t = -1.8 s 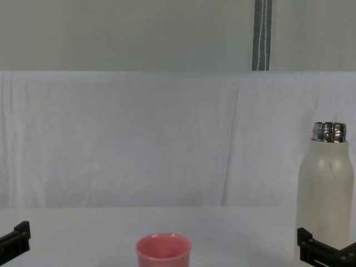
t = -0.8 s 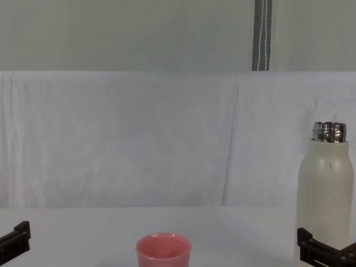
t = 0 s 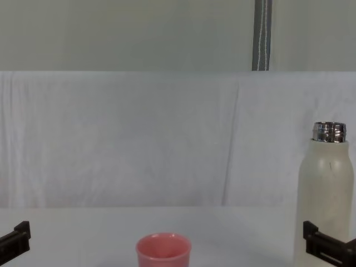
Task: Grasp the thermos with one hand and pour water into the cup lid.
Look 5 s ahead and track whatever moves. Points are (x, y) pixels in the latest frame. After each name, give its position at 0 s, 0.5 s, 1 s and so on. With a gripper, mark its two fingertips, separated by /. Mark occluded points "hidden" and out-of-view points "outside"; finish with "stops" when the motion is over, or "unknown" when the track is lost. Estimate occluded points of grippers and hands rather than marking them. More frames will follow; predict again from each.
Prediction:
cream thermos with steel neck: (324, 207) (324, 207) (324, 207) (324, 207) (324, 207) (324, 207) (325, 207) (326, 206) (327, 206) (327, 206) (327, 197)
robot's right gripper: (305, 222)/outside (314, 215)/outside (313, 215)/outside (311, 218)/outside (305, 219)/(355, 216) (300, 215)/(349, 212) (297, 214)/(345, 211) (293, 210)/(339, 207) (293, 208)/(339, 205) (294, 208)/(338, 205) (293, 200)/(338, 195)

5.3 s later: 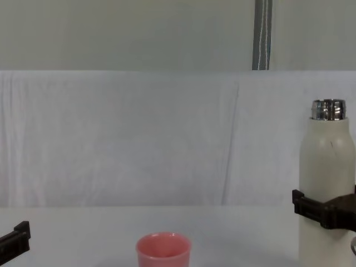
cream thermos with steel neck: (327, 188) (323, 169) (316, 152) (308, 138) (291, 136) (276, 142) (263, 159) (249, 183) (242, 198) (239, 206) (241, 208)
robot's right gripper: (294, 189)/(338, 182) (290, 173)/(334, 162) (284, 158)/(327, 142) (278, 147)/(321, 128) (260, 150)/(299, 123) (250, 159)/(286, 124) (242, 177)/(273, 136) (233, 199)/(257, 153) (228, 217)/(248, 169) (229, 227)/(241, 176) (231, 230)/(240, 178)

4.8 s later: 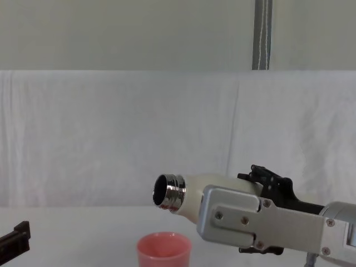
cream thermos with steel neck: (238, 209) (245, 208) (251, 208) (252, 207) (251, 206) (251, 205) (252, 203) (253, 199) (254, 196) stops
robot's right gripper: (229, 229)/(239, 177) (238, 229)/(246, 178) (244, 230)/(250, 179) (247, 229)/(250, 178) (246, 228)/(248, 177) (247, 228)/(247, 177) (248, 225)/(249, 174) (251, 221)/(251, 170) (251, 219)/(250, 168) stops

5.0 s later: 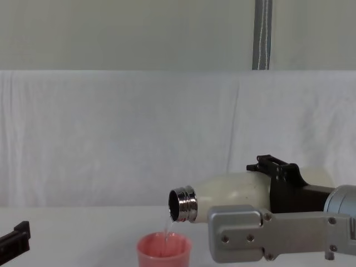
cream thermos with steel neck: (254, 196) (255, 196) (255, 197) (256, 197) (252, 189) (257, 170) (272, 156) (291, 150) (310, 146) (326, 147) (327, 167)
robot's right gripper: (251, 219)/(249, 168) (251, 219)/(250, 168) (252, 220)/(250, 170) (253, 219)/(252, 169) (242, 212)/(255, 162) (238, 187)/(265, 143) (247, 172)/(282, 136) (268, 159)/(308, 130) (285, 150)/(328, 128) (292, 158)/(337, 143) (294, 172)/(339, 162)

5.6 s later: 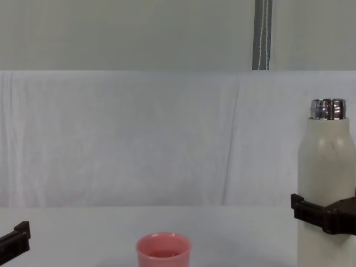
cream thermos with steel neck: (327, 191) (325, 198) (324, 202) (325, 205) (327, 207) stops
robot's right gripper: (292, 194)/(337, 187) (291, 200)/(336, 193) (290, 203)/(333, 196) (291, 205)/(334, 198) (294, 208)/(337, 202) (294, 209)/(338, 203) (294, 209)/(340, 203) (295, 207)/(341, 201) (297, 206)/(343, 203) (302, 206)/(349, 203) (308, 211)/outside

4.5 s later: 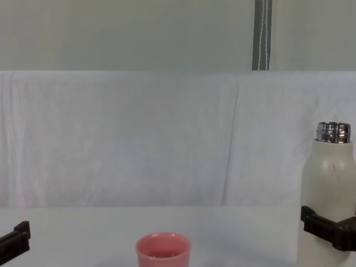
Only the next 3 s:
robot's right gripper: (302, 206)/(349, 203) (308, 211)/outside (316, 217)/outside (314, 239)/outside (290, 255)/(342, 246) (278, 256)/(328, 247) (278, 257)/(329, 248)

